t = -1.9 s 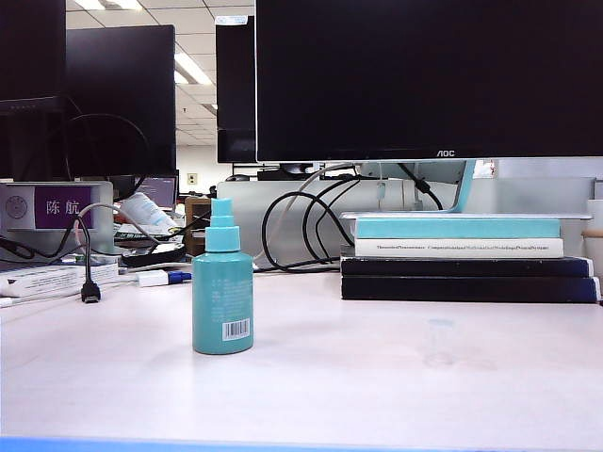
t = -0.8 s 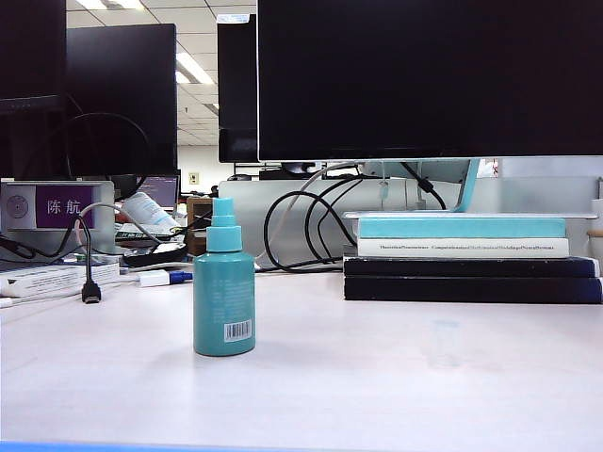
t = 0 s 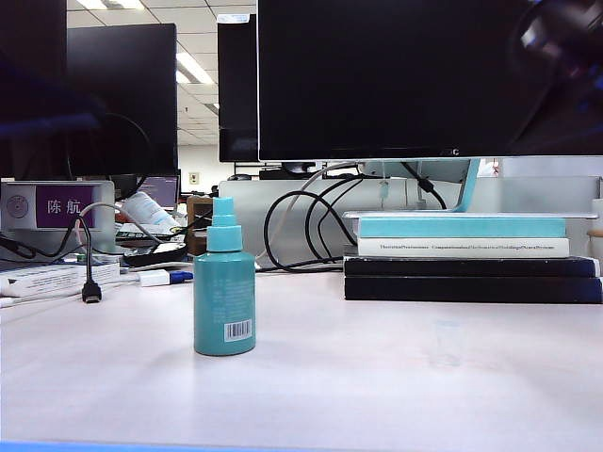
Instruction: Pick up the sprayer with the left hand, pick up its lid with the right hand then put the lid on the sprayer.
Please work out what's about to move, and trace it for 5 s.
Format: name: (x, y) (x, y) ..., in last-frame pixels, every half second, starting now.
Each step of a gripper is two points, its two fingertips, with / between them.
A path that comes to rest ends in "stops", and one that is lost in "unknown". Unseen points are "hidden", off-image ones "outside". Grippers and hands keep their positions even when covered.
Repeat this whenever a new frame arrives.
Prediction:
clear plastic lid: (444, 343) (444, 343) (444, 343) (444, 343) (444, 343) (446, 343) (451, 344) (450, 340) (433, 319) (399, 251) (323, 174)
robot's left gripper: (94, 100)/(98, 96) (135, 178)/(139, 186) (154, 211)/(147, 215) (216, 241)/(212, 241) (237, 267)/(241, 264) (239, 270)/(239, 267) (239, 270)/(239, 267) (238, 271)/(239, 268) (239, 272)/(239, 269) (244, 275)/(241, 270) (245, 273)/(240, 268)
robot's right gripper: (513, 143)/(516, 144) (475, 194)/(479, 196) (448, 208)/(483, 237) (453, 241)/(492, 264) (460, 259)/(500, 282) (434, 282)/(473, 305) (433, 339)/(465, 355) (427, 326)/(452, 339) (412, 327)/(426, 335) (382, 246)/(393, 253) (306, 131)/(315, 142)

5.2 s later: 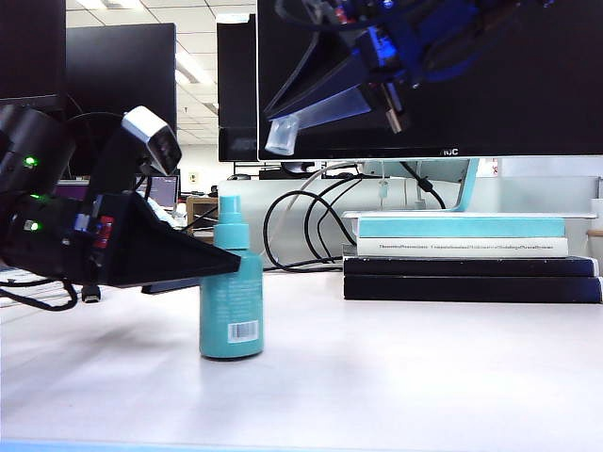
teal spray bottle: (231, 282) (263, 285) (272, 285) (278, 285) (278, 284) (279, 284) stops
clear plastic lid: (283, 135) (274, 155) (282, 174) (283, 178) (280, 201) (278, 205) (281, 207) (279, 207) stops
robot's left gripper: (247, 272)/(241, 265) (286, 273)/(281, 267) (287, 273)/(283, 267) (296, 273)/(291, 268) (296, 272)/(292, 267) (296, 273)/(293, 269) (285, 298)/(292, 299) (263, 225)/(278, 220) (150, 181)/(174, 185) (25, 113)/(86, 122) outside
robot's right gripper: (267, 117)/(278, 130) (251, 142)/(262, 154) (262, 160)/(273, 171) (261, 159)/(272, 170) (258, 187)/(269, 197) (232, 160)/(287, 202) (277, 124)/(333, 152) (366, 92)/(422, 111) (471, 44)/(539, 72) outside outside

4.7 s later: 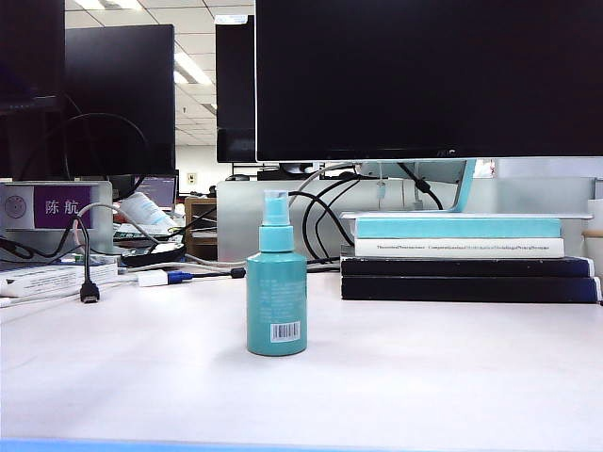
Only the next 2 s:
robot's left gripper: outside/(50, 78) outside outside outside outside

